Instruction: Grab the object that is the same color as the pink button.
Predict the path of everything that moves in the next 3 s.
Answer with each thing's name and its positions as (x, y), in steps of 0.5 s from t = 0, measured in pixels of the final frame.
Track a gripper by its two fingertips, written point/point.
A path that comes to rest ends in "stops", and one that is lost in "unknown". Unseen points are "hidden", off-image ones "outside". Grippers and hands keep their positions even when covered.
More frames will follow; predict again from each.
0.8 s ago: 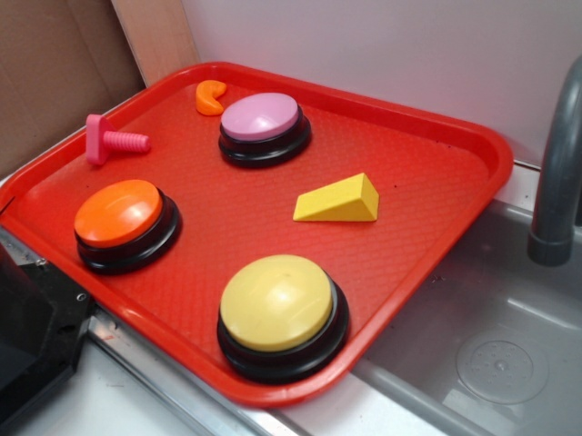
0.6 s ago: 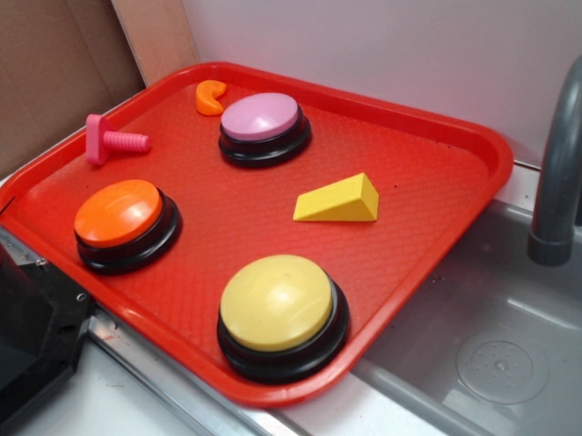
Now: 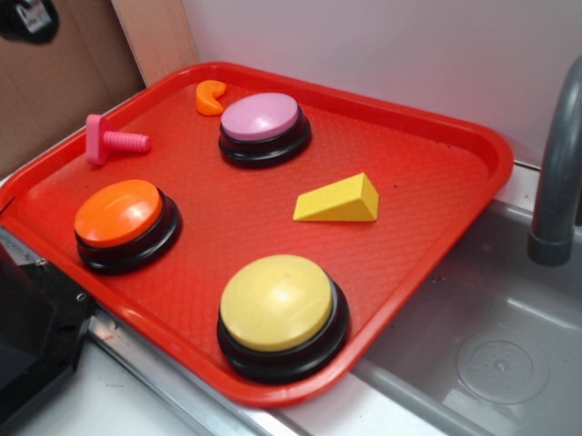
pink toy bolt: (113, 140) (113, 140) (113, 140) (113, 140) (118, 133) (123, 112) (128, 91)
robot's right gripper: (6, 48)/(56, 57) (50, 123)/(102, 133) (77, 148)/(128, 159) (92, 163)/(139, 173) (103, 162)/(128, 167) (99, 152)/(120, 157) (125, 120)/(144, 121)

